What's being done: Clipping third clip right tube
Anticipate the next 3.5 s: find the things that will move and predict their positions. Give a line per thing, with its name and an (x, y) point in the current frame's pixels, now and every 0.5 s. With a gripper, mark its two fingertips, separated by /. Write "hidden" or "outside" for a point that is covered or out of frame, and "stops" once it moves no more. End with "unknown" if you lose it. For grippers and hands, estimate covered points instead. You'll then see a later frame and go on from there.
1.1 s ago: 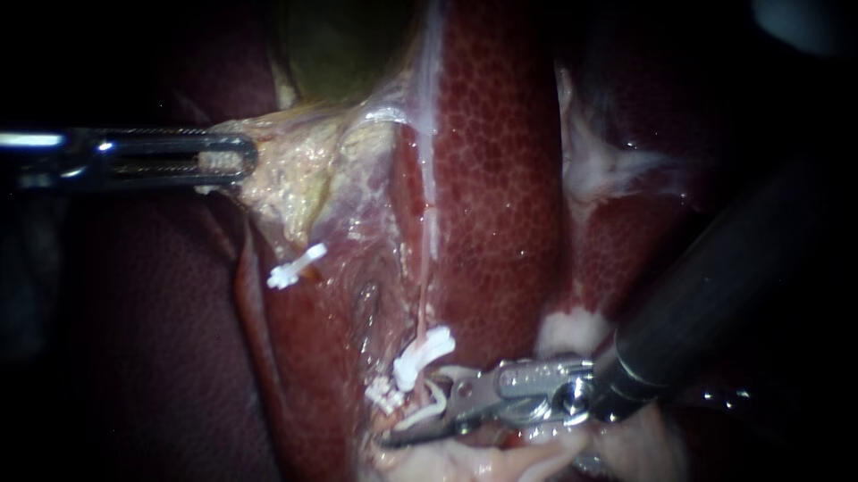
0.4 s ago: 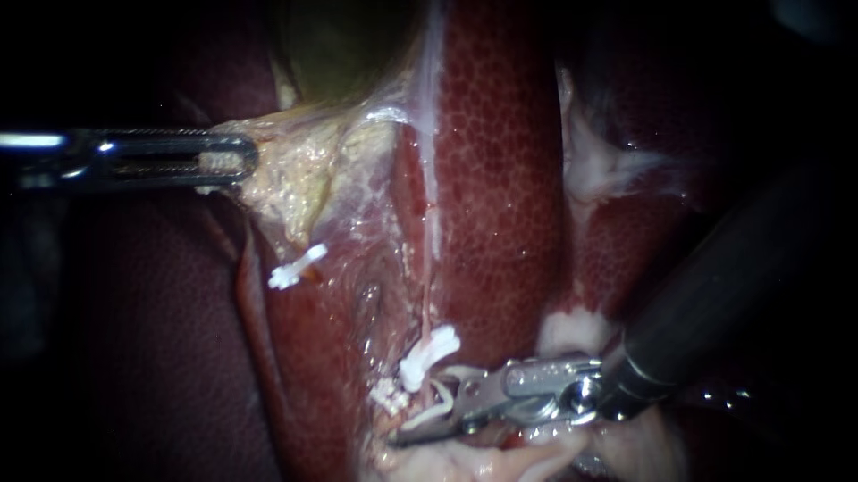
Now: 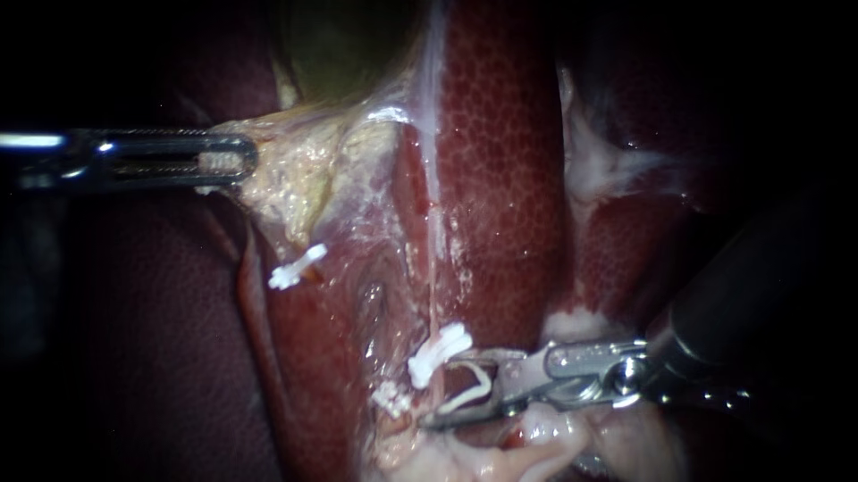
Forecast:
white surgical clip: (463, 384) (512, 348) (504, 327) (485, 313) (464, 307) (443, 309) (432, 311) (423, 312)
right gripper: (418, 423)/(441, 359) (471, 387)/(480, 320) (463, 370)/(469, 305) (443, 355)/(446, 295) (424, 343)/(424, 291) (407, 343)/(404, 294) (395, 339)/(392, 301) (385, 329)/(384, 310)

